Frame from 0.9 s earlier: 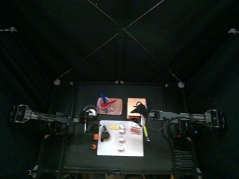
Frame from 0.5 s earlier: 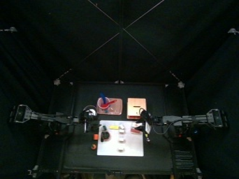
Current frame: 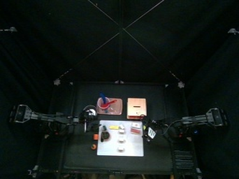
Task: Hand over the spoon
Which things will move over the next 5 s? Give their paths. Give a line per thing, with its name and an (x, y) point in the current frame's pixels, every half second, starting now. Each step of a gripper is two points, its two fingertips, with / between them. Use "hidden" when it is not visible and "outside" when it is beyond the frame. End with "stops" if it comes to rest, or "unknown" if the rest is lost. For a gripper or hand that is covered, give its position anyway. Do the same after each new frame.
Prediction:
spoon with lime green handle: (146, 133) (146, 133) (146, 133) (146, 133) (146, 133) (147, 134) (145, 131) (138, 125) (131, 121) (128, 121) (128, 121)
left gripper: (102, 125)/(100, 122) (102, 125)/(101, 122) (103, 124)/(102, 122) (103, 124)/(102, 122) (103, 124)/(102, 122) (103, 124)/(102, 122) (104, 125)/(103, 122) (110, 125)/(109, 124) (119, 124)/(117, 121) (126, 125)/(123, 117) (129, 125)/(127, 118)
right gripper: (142, 137)/(144, 130) (144, 137)/(144, 130) (144, 137)/(143, 131) (144, 138)/(143, 131) (145, 137)/(144, 132) (145, 135)/(144, 132) (142, 131)/(142, 129) (135, 124)/(135, 122) (129, 120)/(129, 118) stops

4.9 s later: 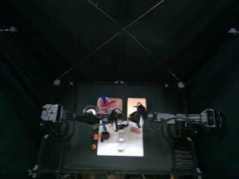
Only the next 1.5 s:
spoon with lime green handle: (128, 121) (128, 121) (125, 121) (122, 121)
left gripper: (129, 125)/(127, 118) (130, 121)/(128, 119) (127, 121)/(125, 119) (124, 121)/(123, 119)
right gripper: (127, 119)/(128, 118) (127, 119)/(127, 118) (127, 122)/(129, 116) (127, 124)/(130, 115)

